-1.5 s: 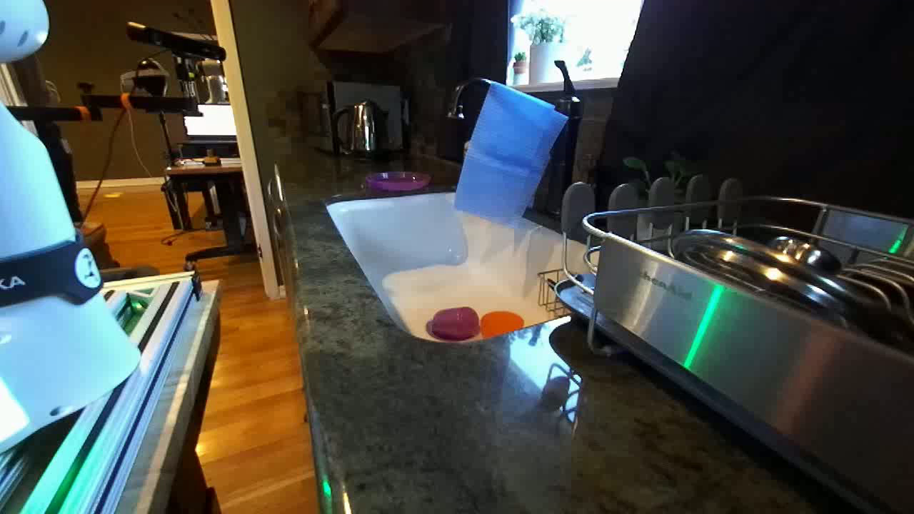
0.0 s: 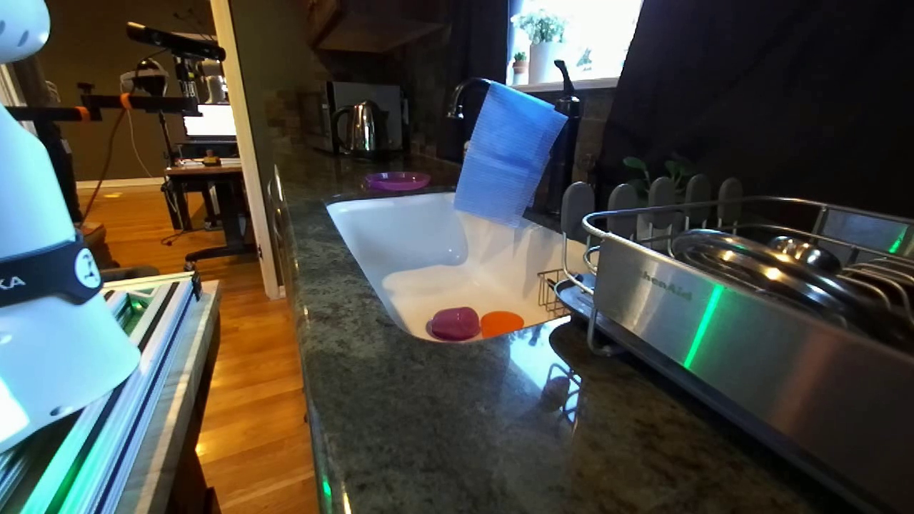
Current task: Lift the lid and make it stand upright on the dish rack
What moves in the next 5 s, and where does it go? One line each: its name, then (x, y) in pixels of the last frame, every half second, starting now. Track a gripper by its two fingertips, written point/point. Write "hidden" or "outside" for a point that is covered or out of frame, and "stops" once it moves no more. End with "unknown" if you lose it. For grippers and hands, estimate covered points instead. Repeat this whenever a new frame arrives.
black robot gripper: outside outside outside outside outside (689, 74)/(814, 74) (704, 155)/(819, 147) (709, 196)/(814, 182) (713, 231)/(806, 210) (717, 265)/(798, 238) (724, 277)/(771, 248)

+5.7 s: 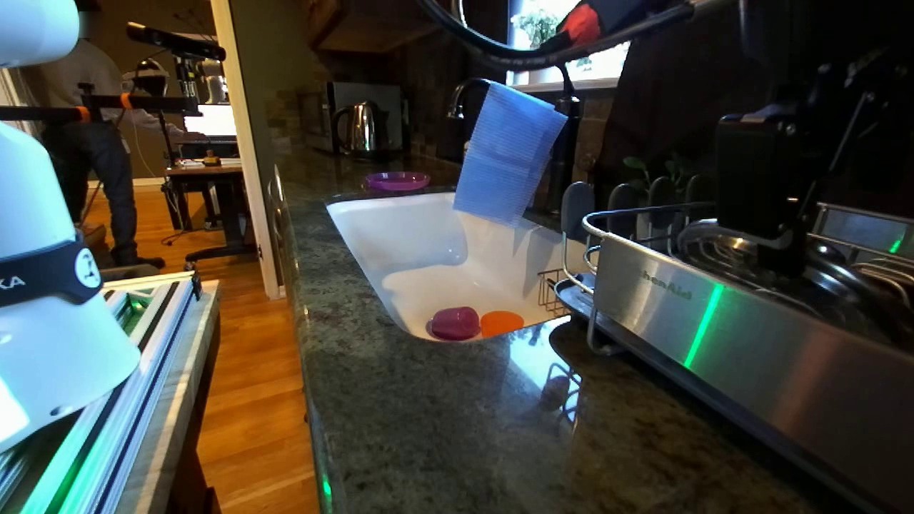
glass pot lid with metal rim: (788, 281) (814, 274) (821, 267) (824, 255) (816, 229) (827, 177) (789, 105) (724, 68) (681, 56) (664, 42) (666, 38)
black robot gripper: (778, 277)/(785, 257) (798, 241)/(805, 227) (787, 225)/(797, 212) (819, 214)/(827, 201) (836, 181)/(845, 169) (849, 124)/(859, 113) (820, 46)/(830, 38) outside outside outside outside

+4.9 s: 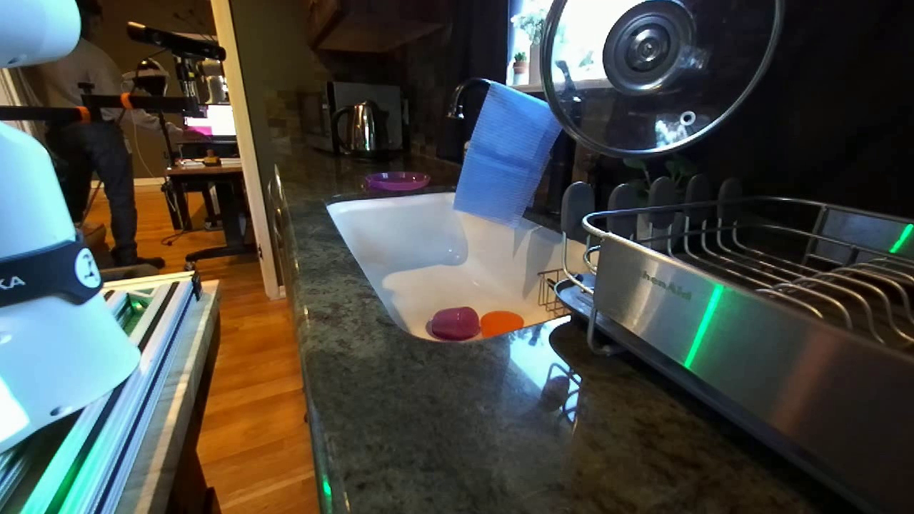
glass pot lid with metal rim: (663, 39) (689, 35) (688, 56) (680, 83) (673, 110) (662, 132) (659, 143) (664, 145) (662, 153) stops
black robot gripper: outside outside outside outside (684, 67)/(695, 70) (674, 89)/(687, 94) (670, 100)/(683, 105) (674, 103)/(687, 108) (672, 112)/(685, 116) (677, 113)/(696, 120) (672, 104)/(721, 131)

